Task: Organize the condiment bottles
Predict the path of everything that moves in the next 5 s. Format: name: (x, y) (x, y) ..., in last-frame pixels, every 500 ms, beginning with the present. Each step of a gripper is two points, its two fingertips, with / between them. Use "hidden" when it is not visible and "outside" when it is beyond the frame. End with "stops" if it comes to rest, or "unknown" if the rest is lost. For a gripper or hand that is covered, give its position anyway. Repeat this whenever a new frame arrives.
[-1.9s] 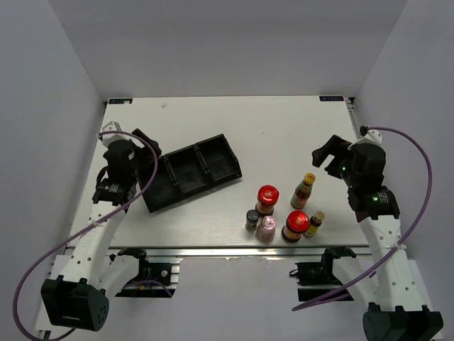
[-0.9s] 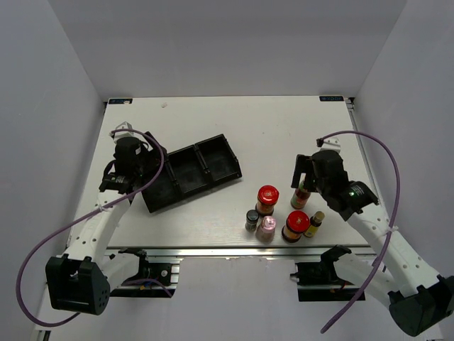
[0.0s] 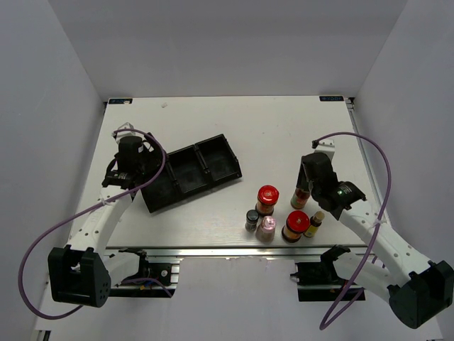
yellow-capped red sauce bottle: (302, 192) (303, 191) (264, 154) (227, 134) (217, 143) (213, 144) stops
robot's right gripper: (302, 176)/(313, 177) (303, 174)/(312, 175) (273, 126)/(283, 124) (218, 119)/(226, 115) (206, 132)/(213, 127) (200, 135)/(215, 126) (212, 126)/(233, 117) (291, 176)/(316, 182) (311, 210)/(334, 222) (311, 218)/(326, 227) (313, 219)/(323, 225)

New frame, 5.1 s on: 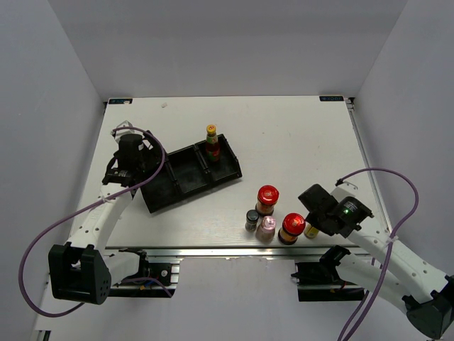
small yellow-labelled bottle: (314, 225) (310, 206) (260, 159) (231, 152) (221, 158) stops
robot's left gripper: (144, 162)/(163, 150) (143, 162)/(162, 150) (140, 164)/(159, 151) (137, 165)/(157, 153) (137, 167)/(157, 154) (137, 167)/(157, 154) (142, 167)/(161, 154) (194, 169)/(216, 169) (253, 182)/(273, 195) (262, 183)/(281, 197) (260, 187)/(277, 200)
robot's right gripper: (313, 219)/(323, 224) (307, 201)/(318, 205) (263, 149)/(273, 149) (222, 146)/(230, 143) (218, 156)/(226, 152) (213, 157)/(226, 151) (213, 151)/(233, 143) (274, 150)/(298, 153) (322, 159)/(344, 170) (323, 163)/(345, 175) (322, 163)/(345, 175)

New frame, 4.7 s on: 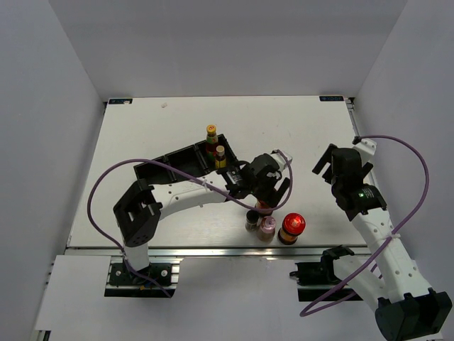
red-lidded jar: (266, 201) (255, 193) (243, 184) (211, 171) (184, 160) (183, 156) stops
red-lidded jar: (292, 229) (292, 229) (292, 229) (292, 229) (292, 229) (292, 229) (292, 229) (292, 229) (292, 229) (294, 226) (292, 205)
robot's left gripper: (260, 186)/(279, 200) (259, 187)/(275, 199) (242, 175)/(260, 185) (190, 157)/(211, 158) (170, 152)/(189, 148) (173, 152)/(191, 149) (172, 149)/(189, 145) (169, 146)/(192, 141) (159, 143)/(182, 135) (157, 148)/(180, 139) (155, 151)/(179, 142)
robot's right gripper: (323, 163)/(345, 175) (323, 163)/(345, 174) (322, 163)/(345, 174) (321, 162)/(344, 173) (320, 162)/(342, 173) (315, 164)/(338, 173) (305, 172)/(327, 178) (282, 195)/(305, 193) (282, 218)/(306, 215) (285, 224)/(306, 223) (289, 222)/(310, 220)

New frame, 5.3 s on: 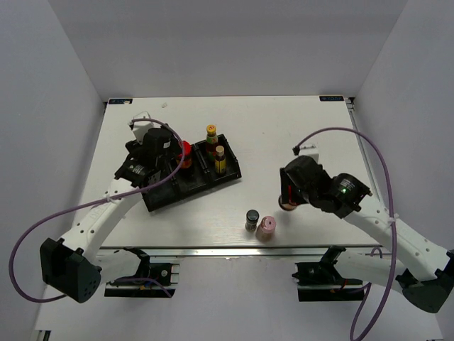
red-lidded jar: (292, 195) (239, 173) (202, 164) (193, 165) (192, 167) stops
robot's left gripper: (150, 154)/(173, 143) (136, 169)/(157, 154) (134, 174)/(154, 157) (132, 175)/(152, 158) (131, 176)/(151, 159) (133, 176)/(153, 159) (152, 169)/(174, 157) (220, 184)/(242, 191) (233, 218)/(250, 235) (246, 211)/(263, 228) (250, 213)/(258, 221)
robot's right gripper: (284, 194)/(304, 191) (228, 163)/(245, 154) (190, 163)/(204, 152) (185, 166)/(199, 155) (186, 171)/(199, 160) (180, 168)/(196, 155) (211, 166)/(232, 157) (285, 165)/(307, 169) (299, 167)/(322, 174) (297, 172)/(319, 179) (298, 172)/(320, 178)

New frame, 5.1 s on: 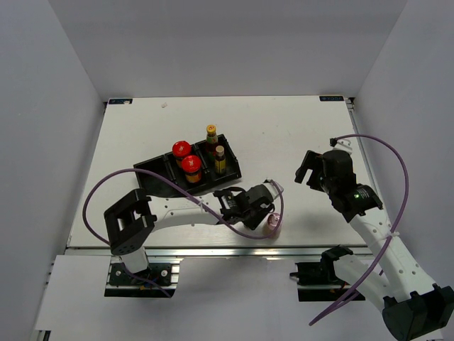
robot's left gripper: (249, 212)/(258, 221) (212, 177)/(224, 180) (155, 159)/(167, 154) (138, 157)/(148, 151) (145, 162)/(156, 156) (146, 168)/(156, 163) (143, 170)/(157, 163) (136, 164)/(156, 152) (133, 162)/(153, 147) (137, 164)/(156, 149) (137, 165)/(157, 150)
robot's right gripper: (298, 172)/(320, 178) (298, 172)/(321, 178) (296, 173)/(319, 178) (294, 173)/(316, 178) (295, 174)/(317, 179) (295, 175)/(318, 180) (295, 178)/(317, 183) (274, 190)/(295, 187) (259, 217)/(279, 207) (267, 222)/(287, 215) (269, 221)/(281, 217)

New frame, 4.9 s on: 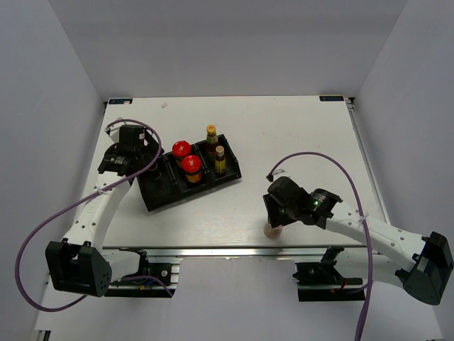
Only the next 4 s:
pink-capped spice shaker: (274, 225) (240, 213) (182, 189) (158, 179) stops
robot's left gripper: (138, 165)/(157, 150) (139, 166)/(158, 151) (120, 175)/(134, 155) (106, 177)/(119, 155) stops
robot's right gripper: (269, 220)/(281, 216) (247, 214)/(257, 207) (183, 186)/(191, 176) (152, 179)/(160, 169) (153, 179)/(161, 169) (156, 184)/(164, 175) (153, 186)/(165, 171) (150, 187)/(163, 170) (200, 166)/(218, 151)

